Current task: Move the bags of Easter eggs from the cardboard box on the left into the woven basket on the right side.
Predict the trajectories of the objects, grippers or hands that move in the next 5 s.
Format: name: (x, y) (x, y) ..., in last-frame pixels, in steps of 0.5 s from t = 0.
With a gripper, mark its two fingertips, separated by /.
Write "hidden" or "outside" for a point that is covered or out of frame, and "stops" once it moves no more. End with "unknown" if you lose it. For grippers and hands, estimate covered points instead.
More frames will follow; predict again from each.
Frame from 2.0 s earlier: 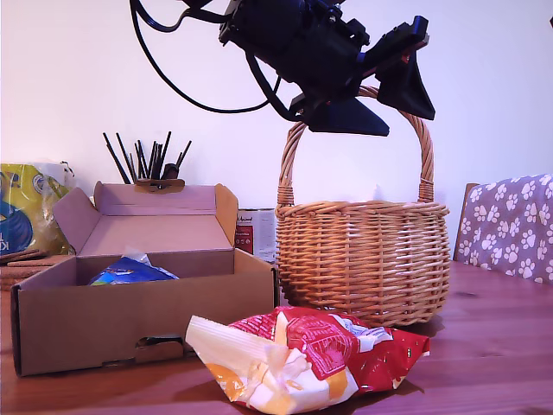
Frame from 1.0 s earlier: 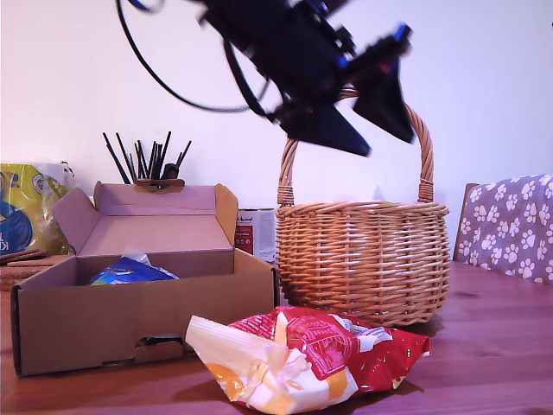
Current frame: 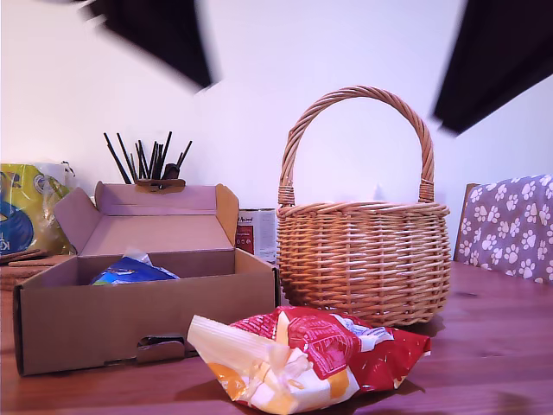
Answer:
red and cream candy bag: (306, 357) (306, 357) (301, 357) (294, 357) (289, 357) (289, 357) (289, 357) (286, 360) (287, 359) (298, 283) (316, 157)
robot's left gripper: (202, 87)/(210, 85) (162, 146)/(169, 145) (150, 143)/(157, 141) (149, 183)/(159, 181) (129, 192)/(165, 190) (122, 196)/(164, 193) (122, 196)/(164, 193) (122, 196)/(165, 193) (123, 196)/(165, 193) (123, 196)/(165, 193) (119, 211)/(165, 206)
robot's right gripper: (437, 123)/(444, 131) (363, 279)/(379, 256) (282, 381)/(314, 337) (282, 363)/(290, 354) (268, 120)/(269, 120) (290, 293)/(333, 275) (314, 329)/(381, 312) (269, 352)/(345, 352) (268, 363)/(336, 361) (305, 369)/(325, 369) (302, 244)/(321, 249)

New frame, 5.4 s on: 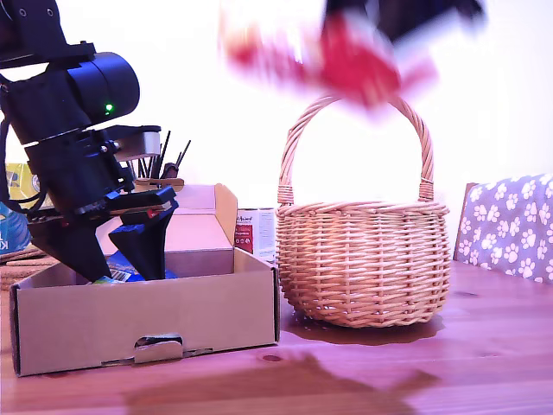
red and cream candy bag: (330, 57) (324, 71) (358, 163) hidden hidden hidden hidden hidden hidden hidden hidden
blue and green candy bag: (130, 279) (127, 280) (125, 280) (125, 281) (124, 275) (117, 259) (112, 219) (172, 141) (305, 77) (358, 147) (365, 216)
robot's left gripper: (109, 289)/(157, 288) (107, 300)/(151, 300) (100, 304)/(147, 303) (102, 309)/(153, 308) (115, 313)/(138, 313) (124, 309)/(127, 309) (132, 216)/(133, 216) (183, 137)/(183, 136) (320, 44)/(321, 43) (367, 124)/(368, 124) (355, 131)/(383, 124)
robot's right gripper: (318, 63)/(336, 75) (337, 55)/(351, 57) (373, 184)/(386, 183) (366, 195)/(399, 191) (376, 61)/(384, 63) (393, 34)/(394, 34) (427, 61)/(428, 62) (522, 57)/(523, 58) outside stops

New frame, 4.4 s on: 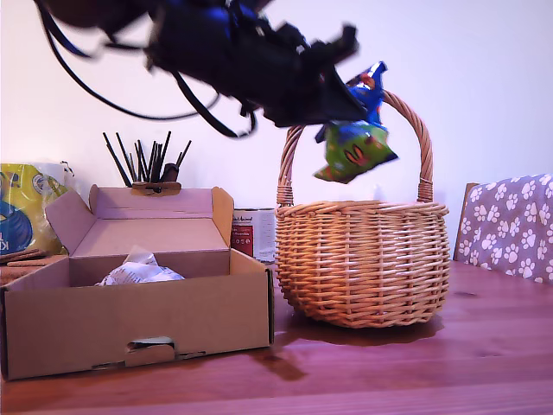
blue and green candy bag: (357, 130) (365, 216) stops
white and brown candy bag: (143, 278) (143, 278) (143, 278) (143, 278) (143, 278) (143, 278) (143, 278) (146, 280) (157, 281) (172, 242) (225, 175)
robot's left gripper: (364, 112)/(365, 112) (354, 146)/(377, 141) (341, 140)/(347, 138) (185, 169)/(185, 169) (179, 174)/(185, 171) (168, 216)/(227, 192) (153, 299)/(226, 270) (141, 335)/(218, 310) (177, 317)/(204, 308) (179, 292)/(189, 289) (196, 172)/(204, 168)
robot's right gripper: outside outside outside outside (487, 22)/(488, 23) (471, 25)/(472, 26) stops

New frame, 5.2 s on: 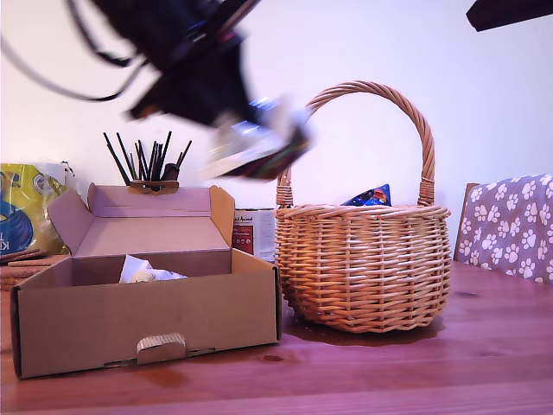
white and brown candy bag: (257, 144) (365, 78) (367, 175) (359, 204) (358, 208) stops
robot's left gripper: (250, 146)/(258, 140) (353, 73)/(361, 67) (361, 188)/(368, 187) (345, 226)/(353, 225) (335, 201)/(381, 193) (270, 148)/(305, 137) (178, 219)/(201, 215) (138, 204)/(178, 205) (114, 280)/(165, 283) (133, 303)/(182, 295) (151, 299)/(165, 296)
robot's right gripper: (469, 25)/(470, 26) outside outside outside stops

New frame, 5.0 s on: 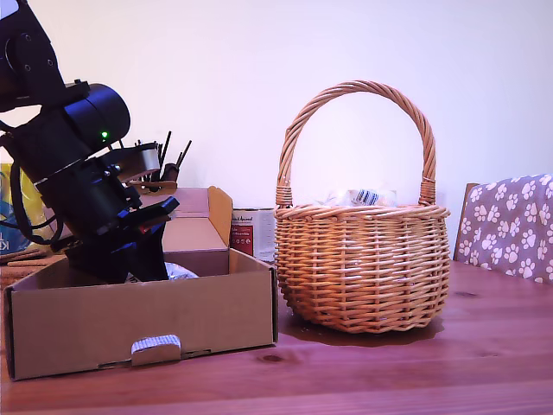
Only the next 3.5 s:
white and brown candy bag: (159, 289) (163, 190) (272, 135) (358, 101) (357, 146) (355, 192) (361, 194) (363, 195)
robot's left gripper: (151, 299)/(165, 296) (157, 194)/(169, 189) (274, 108)/(285, 96) (339, 121)/(354, 115) (347, 186)/(362, 184) (338, 205)/(359, 204) (305, 123)/(333, 114) (235, 65)/(239, 63)

